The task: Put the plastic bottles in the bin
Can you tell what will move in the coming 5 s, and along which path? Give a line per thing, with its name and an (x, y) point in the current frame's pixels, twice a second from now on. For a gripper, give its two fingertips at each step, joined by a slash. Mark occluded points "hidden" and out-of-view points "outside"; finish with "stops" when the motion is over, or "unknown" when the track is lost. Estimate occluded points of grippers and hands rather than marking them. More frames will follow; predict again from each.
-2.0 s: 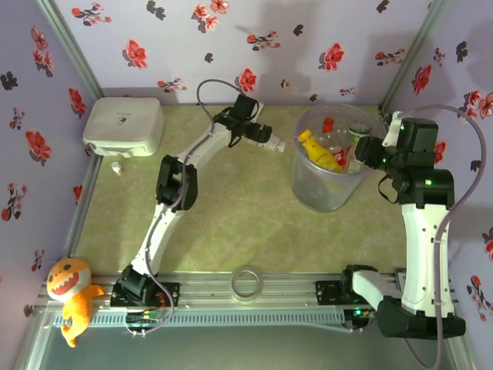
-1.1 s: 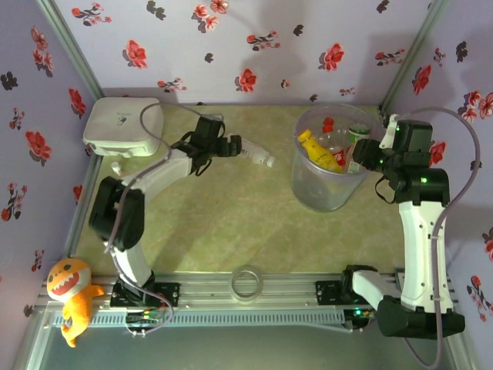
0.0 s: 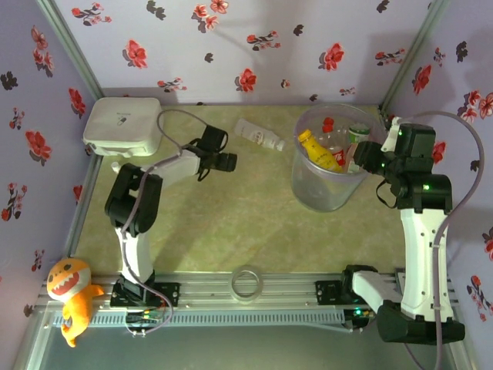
clear bottle with white cap: (257, 134) (257, 137) (257, 140) (248, 150) (246, 147) (246, 153) (246, 155) (240, 145) (230, 135) (232, 142) (234, 145)
robot's left gripper: (207, 156)/(229, 159) (240, 108)/(263, 111) (232, 130)/(254, 135) (216, 146)/(239, 155) (233, 122)/(249, 137) (232, 149)/(247, 163) (231, 160)/(243, 171) (227, 162)/(235, 169) (217, 153)/(228, 156) (229, 156)/(238, 159) (235, 154)/(244, 157)
robot's right gripper: (361, 151)/(377, 155) (359, 152)/(374, 156) (360, 157)/(375, 161) (358, 158)/(373, 162) (359, 160)/(374, 165) (360, 162)/(375, 167) (360, 164)/(374, 169) (360, 162)/(375, 167) (314, 132)/(329, 134) (240, 124)/(257, 126) (228, 123)/(243, 126)

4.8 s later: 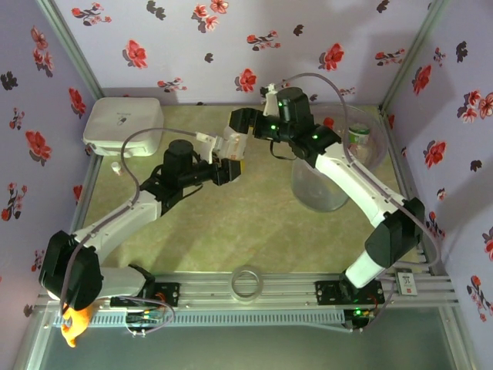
clear bottle with white cap: (233, 146) (235, 142) (259, 119) (340, 106) (358, 116) (348, 132) (343, 145) (345, 147) (328, 142) (282, 136) (267, 135)
translucent plastic bin: (335, 156) (335, 156) (335, 156) (335, 156) (336, 155) (336, 154) (338, 155) (340, 157) (325, 152) (279, 146) (265, 145)
yellow bottle: hidden hidden (320, 153) (320, 153) (320, 152) (320, 151) (321, 150) (321, 150) (306, 146) (262, 141) (247, 139)
robot's left gripper: (233, 157)/(242, 160) (235, 153)/(244, 156) (227, 139)/(245, 149) (258, 134)/(273, 140) (290, 137)/(301, 140) (297, 132)/(306, 134) (296, 130)/(304, 131) (297, 127)/(302, 128) (282, 119)/(285, 119) (246, 105)/(249, 105) (180, 111)/(190, 110)
robot's right gripper: (230, 121)/(245, 124) (229, 121)/(242, 123) (249, 97)/(261, 99) (370, 73)/(386, 80) (356, 95)/(368, 103) (338, 116)/(353, 125) (354, 104)/(374, 112) (380, 139)/(393, 147) (364, 138)/(371, 144) (305, 133)/(311, 136) (294, 119)/(306, 124)

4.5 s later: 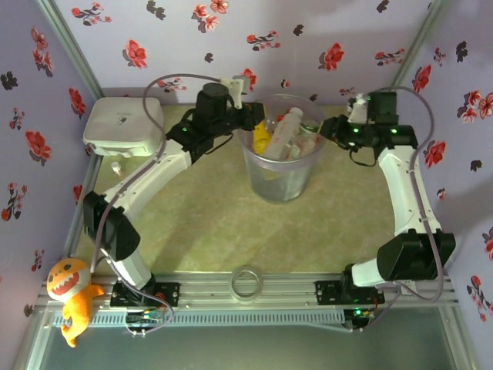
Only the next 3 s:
clear bottle with white cap: (283, 136) (268, 135) (253, 133) stops
translucent plastic bin: (280, 146) (266, 145) (251, 143) stops
yellow bottle: (263, 141) (248, 139) (233, 137) stops
robot's left gripper: (258, 106)/(261, 105) (198, 107)/(205, 106) (139, 163)/(158, 160) (122, 186)/(150, 180) (121, 174)/(148, 166) (129, 177)/(156, 171) (129, 173)/(156, 168)
robot's right gripper: (320, 132)/(326, 136) (287, 125)/(297, 130) (331, 140)/(352, 148) (335, 176)/(361, 182) (337, 172)/(364, 178) stops

